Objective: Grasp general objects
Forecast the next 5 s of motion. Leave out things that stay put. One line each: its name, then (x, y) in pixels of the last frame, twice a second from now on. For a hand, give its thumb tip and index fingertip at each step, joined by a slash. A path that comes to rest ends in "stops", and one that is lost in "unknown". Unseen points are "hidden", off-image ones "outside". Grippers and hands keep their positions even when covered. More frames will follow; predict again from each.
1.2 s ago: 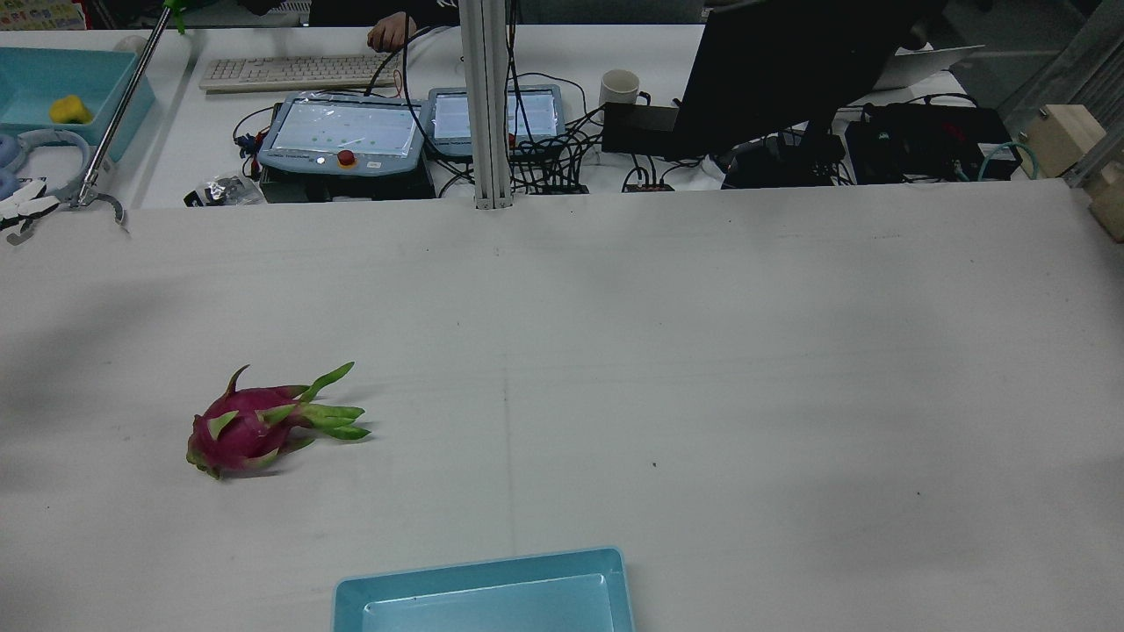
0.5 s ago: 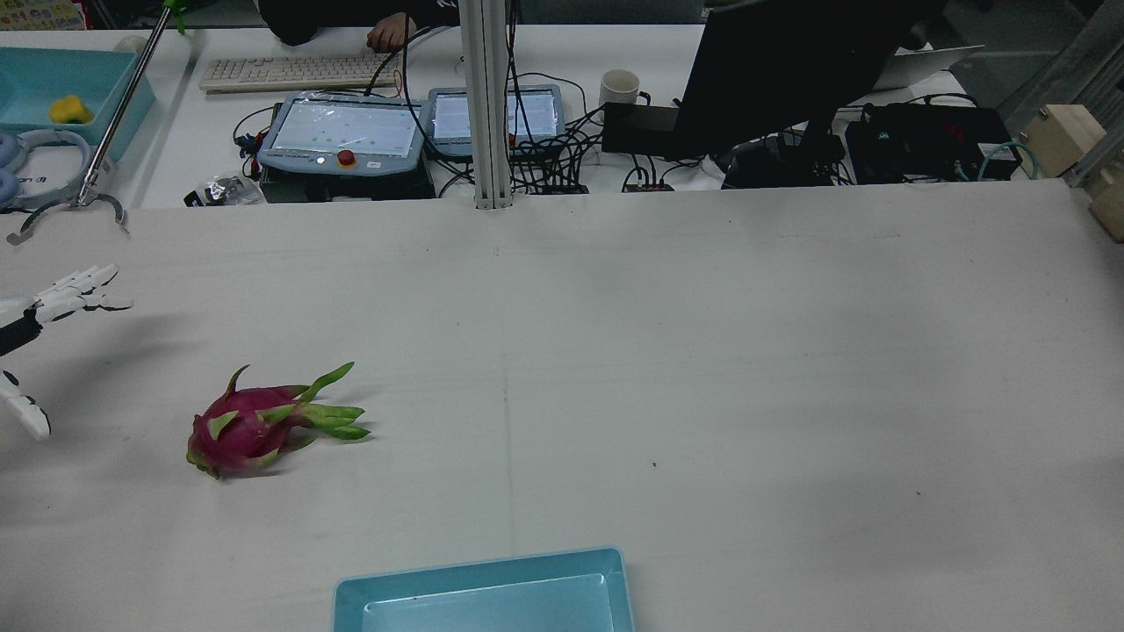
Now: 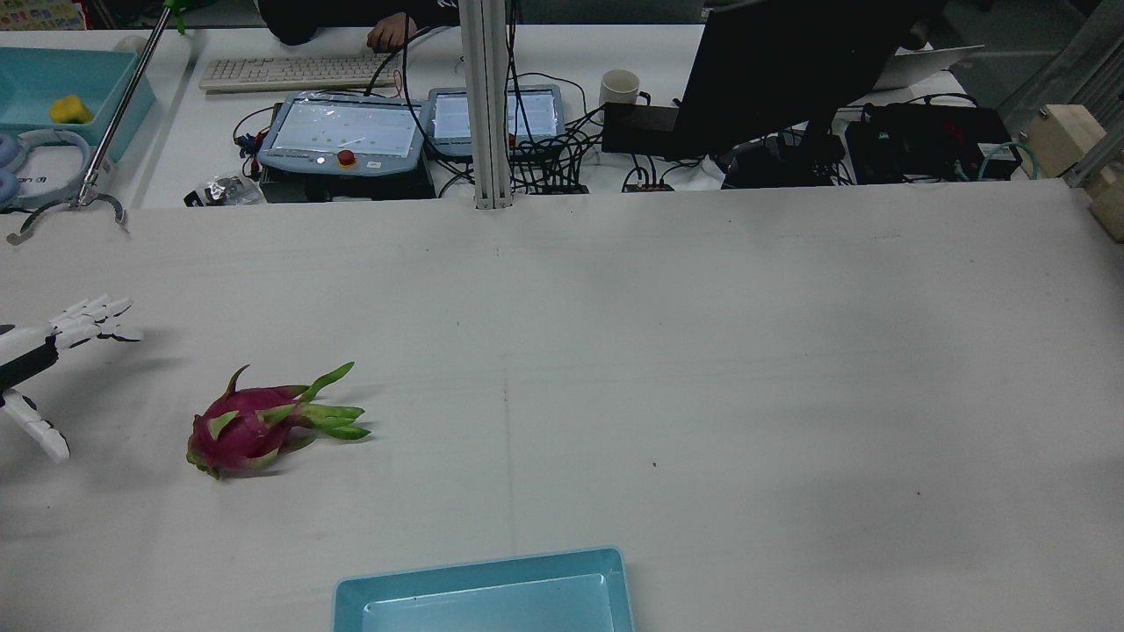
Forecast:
five-fingered robot hand: (65, 458)/(140, 339) (84, 469)/(158, 359) (114, 475)/(177, 367) (199, 502)/(238, 384) (218, 498)/(258, 371) (230, 489)/(263, 355) (242, 481)/(270, 338) (253, 478)/(273, 350) (262, 477)/(275, 373) (268, 476)/(274, 391) (267, 477)/(269, 393)

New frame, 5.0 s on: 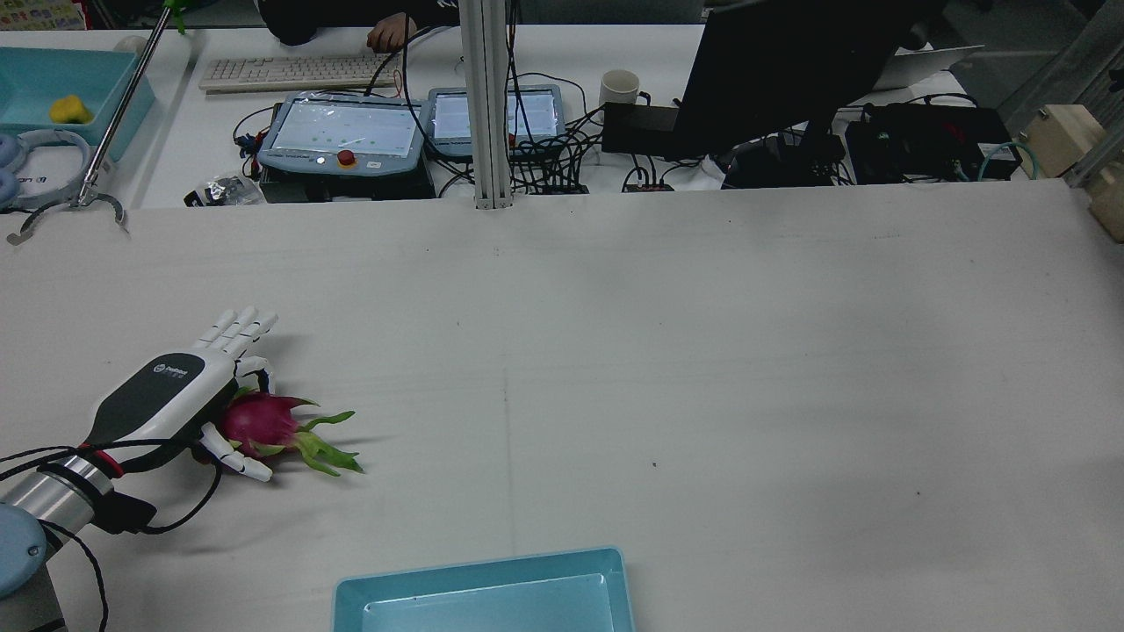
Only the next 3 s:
pink dragon fruit: (265, 432) (279, 435) (313, 442) (345, 412) (378, 561) (397, 622) (439, 630)
five-fingered robot hand: (267, 478)/(269, 393) (277, 477)/(288, 396) (307, 488)/(333, 407) (326, 459)/(373, 372) (343, 620)/(414, 530) (374, 630)/(445, 614) (385, 630)/(504, 600)

